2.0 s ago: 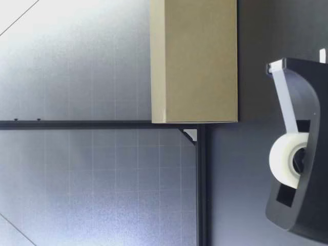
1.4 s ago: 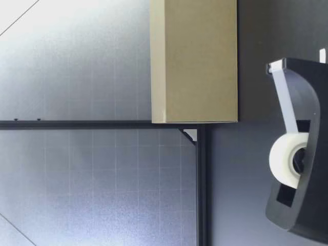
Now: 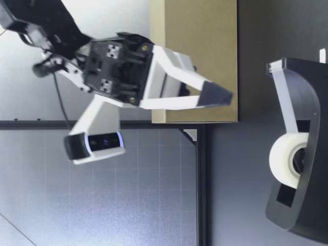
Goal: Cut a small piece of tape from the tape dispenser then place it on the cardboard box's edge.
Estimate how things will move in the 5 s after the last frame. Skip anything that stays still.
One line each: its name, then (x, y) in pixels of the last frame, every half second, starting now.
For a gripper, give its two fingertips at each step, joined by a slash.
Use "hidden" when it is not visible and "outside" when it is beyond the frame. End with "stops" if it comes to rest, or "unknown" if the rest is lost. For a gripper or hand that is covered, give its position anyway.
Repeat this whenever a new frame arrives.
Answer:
small piece of translucent tape: (282, 89) (282, 89) (282, 89) (276, 86) (267, 64) (266, 35) (279, 36) (284, 33) (176, 58) (137, 91) (127, 114)
left gripper: (232, 98)/(208, 91) (266, 96)/(241, 93) (283, 93)/(269, 93) (280, 89)/(278, 89) (269, 68)/(267, 68) (269, 39)/(267, 39) (283, 34)/(281, 35) (288, 35)/(285, 36) (179, 60)/(177, 60) (140, 94)/(138, 94) (130, 117)/(128, 117)
right gripper: outside outside outside outside outside outside outside outside outside (120, 177)/(123, 185) (122, 148)/(125, 157)

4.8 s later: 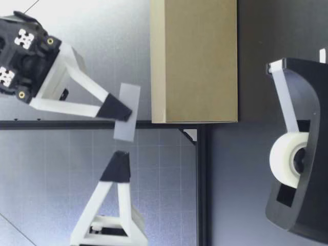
small piece of translucent tape: (127, 112) (127, 117) (128, 122) (129, 123) (129, 128) (131, 133) (135, 134) (143, 129) (154, 121) (161, 120) (163, 120)
left gripper: (130, 115)/(128, 115) (130, 120)/(128, 120) (130, 124)/(128, 124) (131, 125)/(129, 125) (131, 130)/(127, 128) (127, 127)/(121, 123) (114, 107)/(111, 105) (114, 97)/(112, 96) (131, 104)/(129, 103) (149, 112)/(147, 111) (160, 118)/(158, 117)
right gripper: (121, 152)/(125, 160) (122, 144)/(125, 152) (123, 135)/(125, 143) (124, 133)/(126, 137) (126, 134)/(127, 135) (130, 135)/(131, 136) (134, 135)/(136, 137) (141, 130)/(144, 132) (152, 123)/(155, 125) (160, 124)/(163, 126) (163, 125)/(166, 127)

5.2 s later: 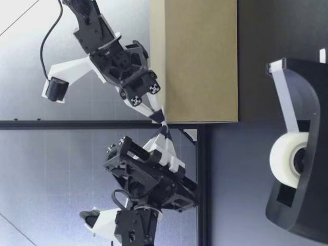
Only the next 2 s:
left gripper: (162, 121)/(161, 120) (162, 125)/(161, 123) (140, 127)/(138, 126) (105, 124)/(103, 123) (98, 118)/(96, 116)
right gripper: (164, 126)/(167, 127) (165, 128)/(171, 131) (162, 133)/(176, 145) (148, 145)/(154, 156) (130, 157)/(131, 165)

